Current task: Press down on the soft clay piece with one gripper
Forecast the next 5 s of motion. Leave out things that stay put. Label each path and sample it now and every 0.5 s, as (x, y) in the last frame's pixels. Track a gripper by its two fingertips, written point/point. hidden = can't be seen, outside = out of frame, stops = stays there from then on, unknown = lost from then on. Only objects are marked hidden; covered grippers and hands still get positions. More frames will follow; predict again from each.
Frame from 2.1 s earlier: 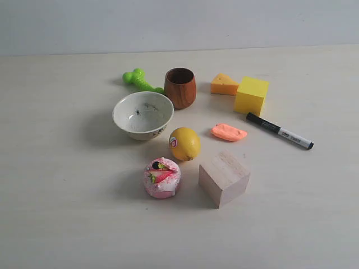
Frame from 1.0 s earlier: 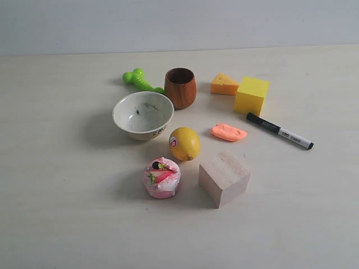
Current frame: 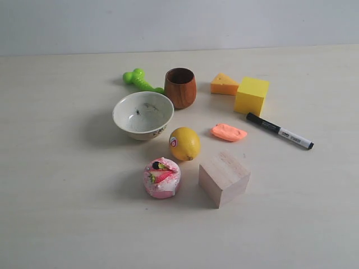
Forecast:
robot's right gripper: outside outside (292, 34)/(293, 35) (260, 81)/(260, 81) (256, 75)/(256, 75) (226, 33)/(226, 33) (216, 66)/(216, 66) (230, 97)/(230, 97) (232, 111)/(233, 112) (223, 111)/(224, 111) (228, 123)/(228, 123)

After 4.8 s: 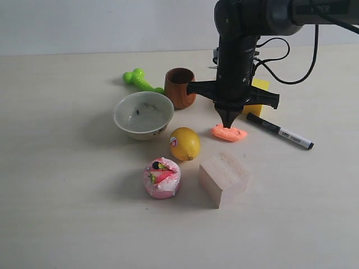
robot's right gripper: (227, 124)/(227, 124) (228, 122)/(229, 122) (226, 127)/(226, 127) (226, 135)/(226, 135) (225, 135)/(225, 136) (225, 136)/(225, 136) (224, 137)/(226, 137) (218, 137)/(232, 138) (217, 136)/(232, 137) (219, 133)/(232, 134) (220, 117)/(223, 117)

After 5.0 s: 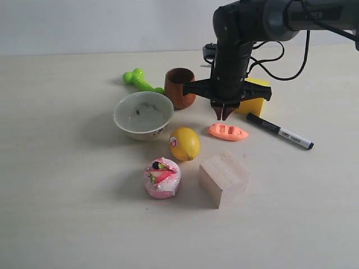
robot's right gripper: (220, 117)/(223, 117) (225, 117)/(225, 117) (233, 65)/(233, 65) (247, 52)/(247, 52) (256, 48)/(256, 48) outside outside outside outside outside outside

